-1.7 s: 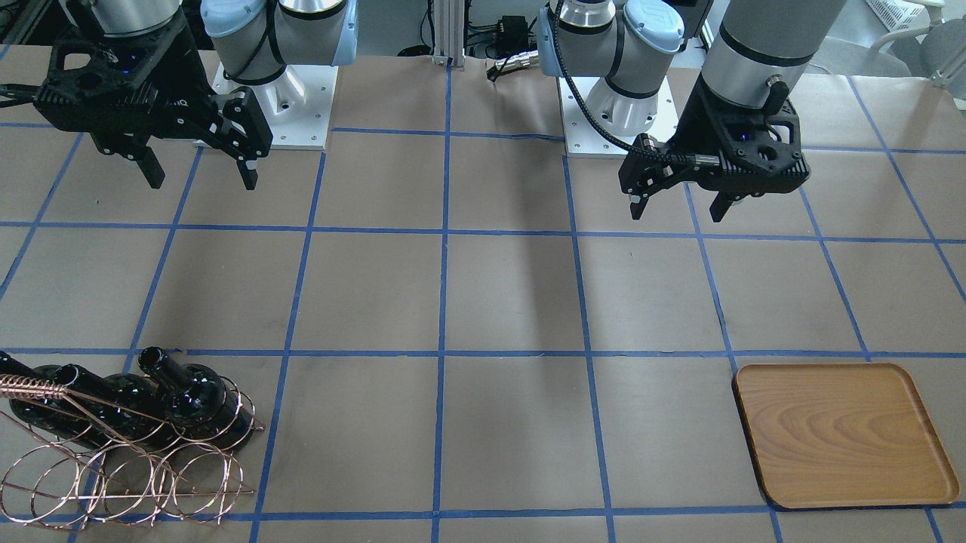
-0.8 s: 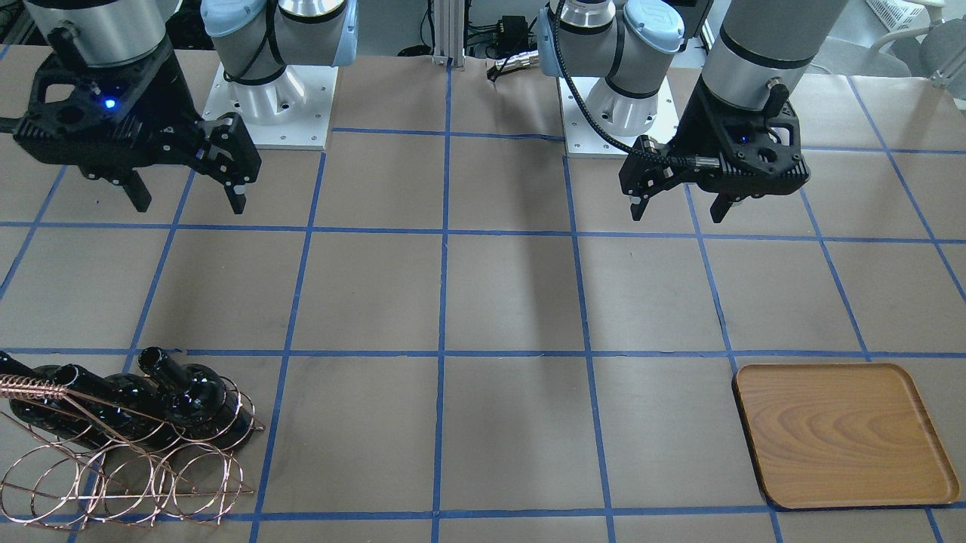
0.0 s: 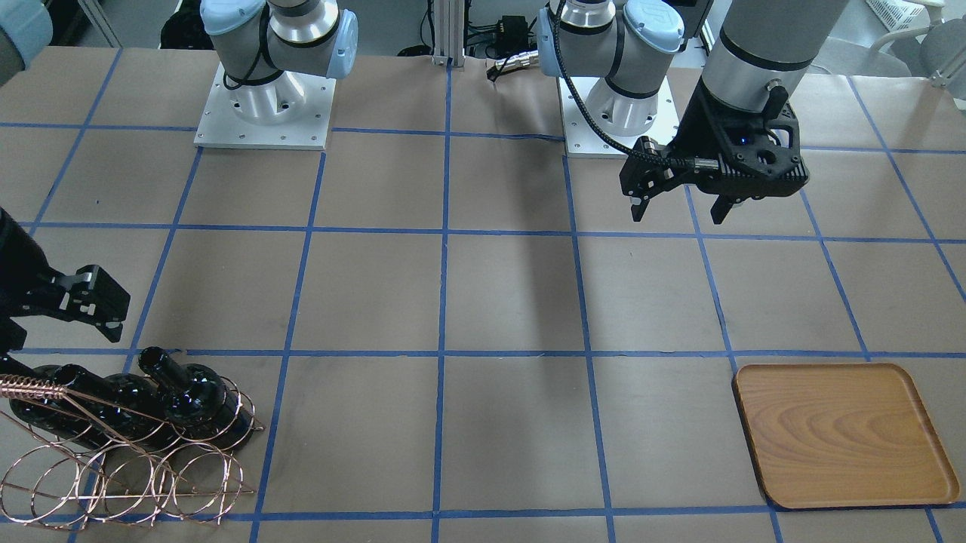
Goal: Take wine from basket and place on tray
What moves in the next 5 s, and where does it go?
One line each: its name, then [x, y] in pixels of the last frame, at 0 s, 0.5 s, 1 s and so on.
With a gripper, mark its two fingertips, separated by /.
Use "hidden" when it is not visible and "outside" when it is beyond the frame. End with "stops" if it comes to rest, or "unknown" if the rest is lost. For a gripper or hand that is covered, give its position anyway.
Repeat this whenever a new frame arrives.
dark wine bottle: [127, 403] [125, 404] [123, 406] [121, 407] [136, 340] [178, 279] [306, 265] [381, 266] [412, 281] [442, 296] [454, 289]
robot's left gripper: [711, 220]/[637, 219] [710, 220]/[637, 218] [713, 220]/[640, 219] [715, 220]/[642, 220] [718, 219]/[644, 219] [736, 220]/[662, 221] [809, 226]/[733, 225] [861, 230]/[785, 227] stops
robot's right gripper: [108, 339]/[18, 345] [107, 376]/[28, 382] [107, 379]/[59, 382] [89, 378]/[59, 379] [42, 312]/[6, 313] [148, 223]/[115, 222] [320, 214]/[293, 211] [423, 230]/[399, 226] [457, 258]/[434, 255] [459, 261]/[436, 257] [466, 241]/[444, 238]

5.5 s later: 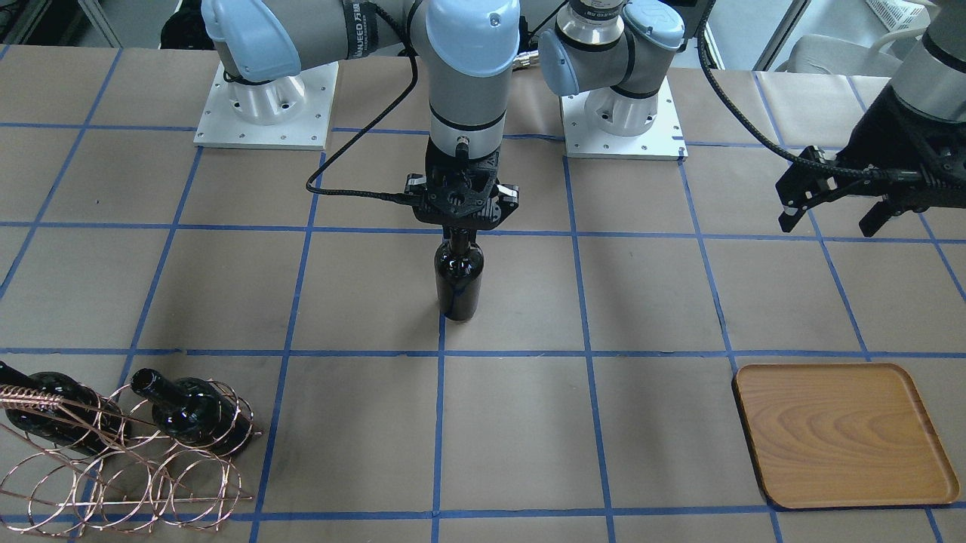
dark wine bottle: [459, 275] [459, 275] [459, 275] [459, 275] [459, 275] [459, 275] [459, 275] [459, 275] [459, 275] [488, 289] [523, 305]
robot's left gripper: [862, 232]/[786, 229] [855, 233]/[779, 229] [821, 233]/[746, 229] [748, 230]/[672, 226] [617, 216]/[542, 210] [529, 213]/[458, 204] [495, 227]/[429, 217] [491, 235]/[431, 226] [485, 237]/[435, 229] [474, 238]/[445, 233] [474, 240]/[451, 236]
robot's right gripper: [468, 235]/[446, 232] [474, 235]/[437, 231] [480, 220]/[412, 214] [384, 192]/[308, 184] [269, 164]/[186, 158] [258, 158]/[174, 153] stops

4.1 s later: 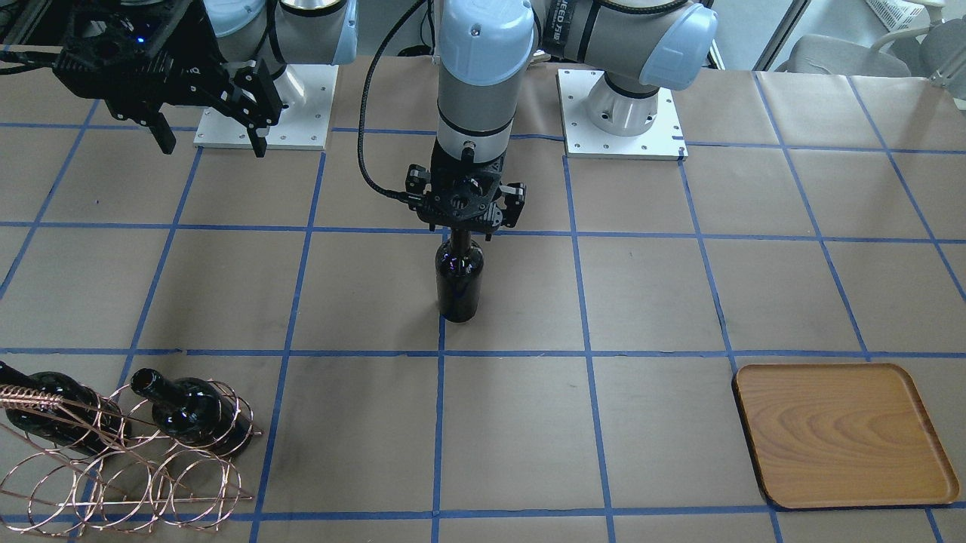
dark wine bottle: [459, 275] [494, 291] [528, 308] [563, 324] [715, 353] [785, 372] [829, 389] [873, 405] [876, 412] stops
robot's left gripper: [485, 237]/[435, 229] [471, 238]/[448, 234] [478, 242]/[455, 238] [577, 277]/[551, 273] [776, 309]/[749, 305] [899, 332]/[872, 330] [943, 355]/[917, 355] [945, 373]/[921, 373] [950, 380]/[927, 381] [961, 375]/[926, 376] outside/[906, 306]

